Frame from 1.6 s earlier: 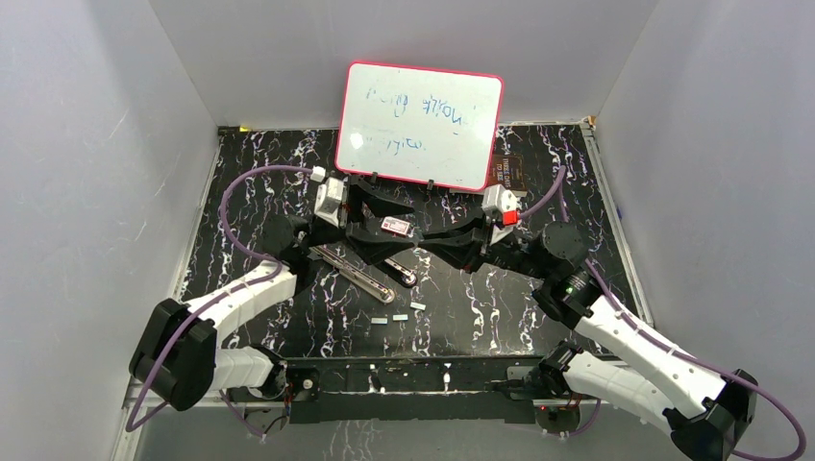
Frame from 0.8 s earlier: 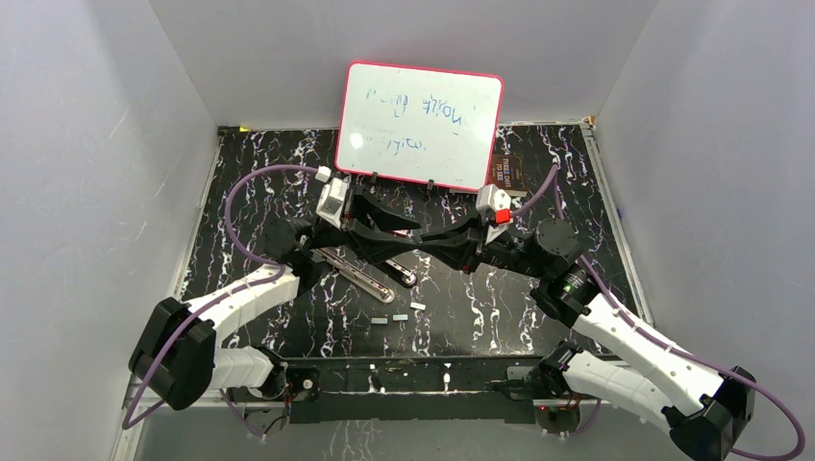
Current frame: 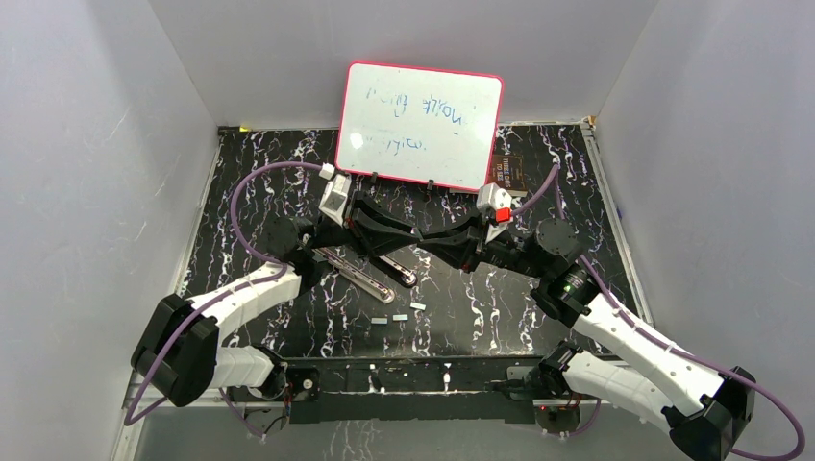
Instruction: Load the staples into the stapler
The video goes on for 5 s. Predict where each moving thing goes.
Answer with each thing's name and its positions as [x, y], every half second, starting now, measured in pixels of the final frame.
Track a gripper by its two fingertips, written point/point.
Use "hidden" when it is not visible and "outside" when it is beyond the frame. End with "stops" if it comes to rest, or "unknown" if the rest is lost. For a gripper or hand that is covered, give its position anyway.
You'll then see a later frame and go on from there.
silver staple strip: [418, 238] hidden hidden hidden hidden hidden hidden [350, 315] stops
robot's left gripper: [422, 232]/[421, 237] [421, 233]/[420, 238] [389, 238]/[390, 243] [355, 299]/[355, 304] [351, 311]/[351, 315] [352, 313]/[352, 317] [354, 308]/[353, 320] [375, 259]/[381, 280] [380, 252]/[389, 273] stops
robot's right gripper: [417, 240]/[418, 237] [423, 249]/[434, 223] [446, 216]/[470, 204] [441, 219]/[465, 209] [440, 221]/[464, 212] [441, 222]/[465, 213] [448, 223]/[473, 217] [446, 247]/[470, 239] [441, 254]/[459, 245] [443, 260]/[453, 253] [445, 257]/[451, 253]

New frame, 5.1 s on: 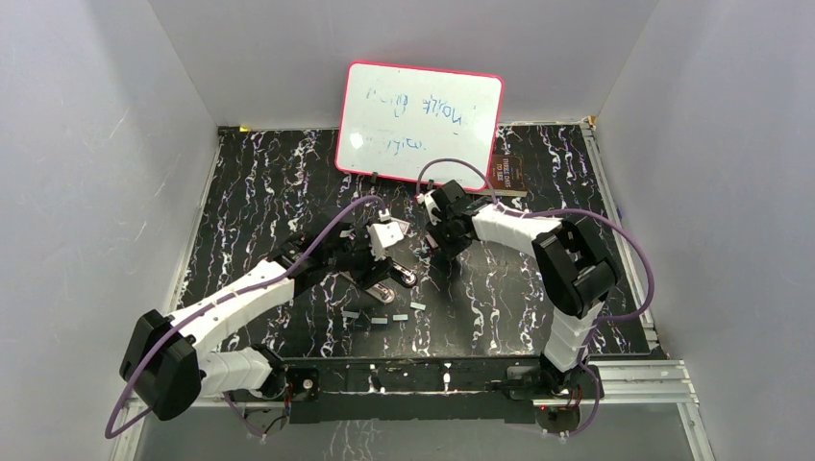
robot's left gripper: [382, 256]/[390, 275] [377, 248]/[387, 266] [361, 234]/[375, 250] [355, 229]/[373, 245] stops
robot's right gripper: [445, 257]/[450, 253] [449, 257]/[451, 255] [441, 234]/[443, 233] stops

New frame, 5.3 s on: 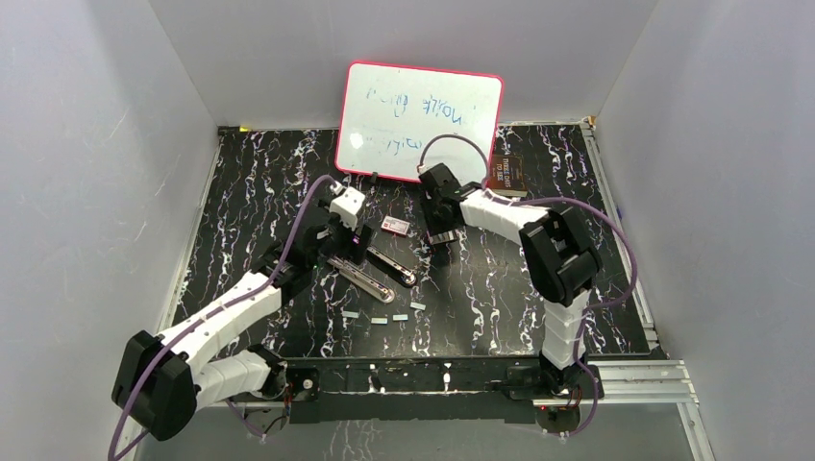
robot's left gripper: [345, 222]/[371, 238] [340, 226]/[369, 235] [332, 230]/[362, 233] [330, 230]/[361, 232] [329, 230]/[360, 232] [325, 227]/[356, 229] [321, 228]/[353, 230] stops
robot's right gripper: [433, 231]/[446, 227] [431, 181]/[457, 179] [442, 148]/[473, 150] [445, 146]/[477, 147] [440, 148]/[474, 148] [452, 213]/[484, 206] [432, 273]/[453, 256] [419, 304]/[430, 287] [419, 312]/[426, 297] [416, 309]/[419, 301] [417, 305]/[418, 302]

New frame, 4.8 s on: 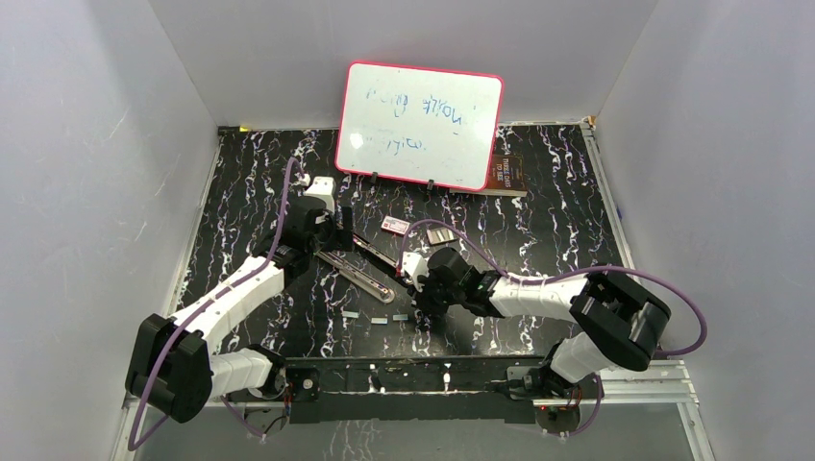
silver staple strip: [418, 306] hidden hidden hidden hidden hidden [350, 299] stops
robot's left gripper: [318, 230]/[351, 232] [317, 230]/[349, 232] [298, 223]/[330, 220] [291, 222]/[322, 216] stops
robot's right gripper: [417, 306]/[419, 302] [417, 305]/[418, 302] [385, 300]/[387, 297] [358, 297]/[359, 294] [355, 301]/[356, 298] stops

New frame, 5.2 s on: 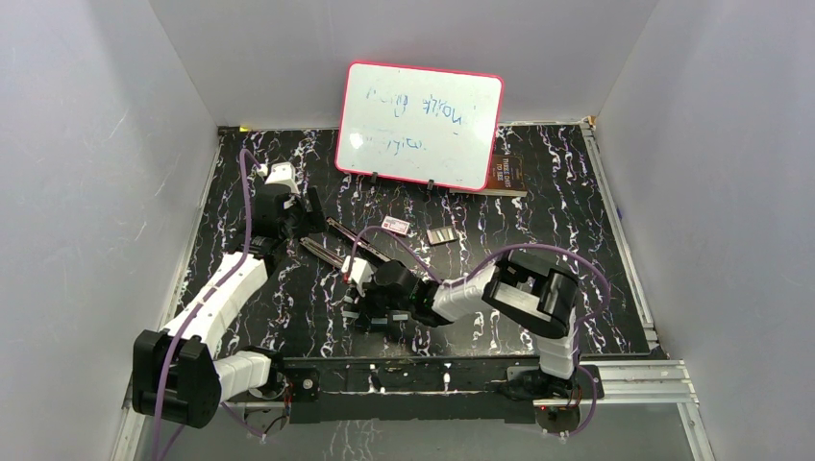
robot's left gripper: [291, 219]/[322, 214] [290, 218]/[326, 211] [289, 215]/[325, 207] [287, 219]/[323, 212] [290, 224]/[326, 220] [292, 227]/[328, 228] [294, 228]/[331, 230] [291, 240]/[324, 237] stops
robot's right gripper: [353, 303]/[354, 300] [347, 288]/[348, 285] [372, 273]/[374, 270] [383, 261]/[385, 259] [384, 251]/[387, 249] [367, 270]/[369, 268] [370, 277]/[372, 274] stops

